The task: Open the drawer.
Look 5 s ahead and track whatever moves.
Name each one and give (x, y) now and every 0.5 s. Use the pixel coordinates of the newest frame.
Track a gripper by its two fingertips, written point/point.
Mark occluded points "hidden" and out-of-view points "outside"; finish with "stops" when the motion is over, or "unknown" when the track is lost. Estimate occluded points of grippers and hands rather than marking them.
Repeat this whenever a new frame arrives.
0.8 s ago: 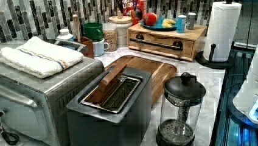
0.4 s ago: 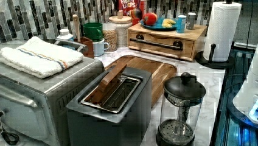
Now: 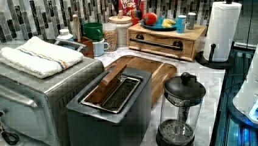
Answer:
wooden drawer with black handle: (161, 43) (161, 43) (161, 43) (161, 43) (161, 43) (161, 43) (161, 43) (161, 43) (161, 43) (160, 44) (156, 48)
black robot gripper: (117, 13)/(138, 10) (132, 25)/(147, 20) (144, 26)/(157, 22) (149, 24)/(160, 20) (147, 27)/(158, 22) (146, 33)/(156, 28) (149, 47)/(158, 42) (154, 55)/(164, 48) (151, 56)/(162, 50) (146, 57)/(159, 52) (139, 64)/(152, 58)

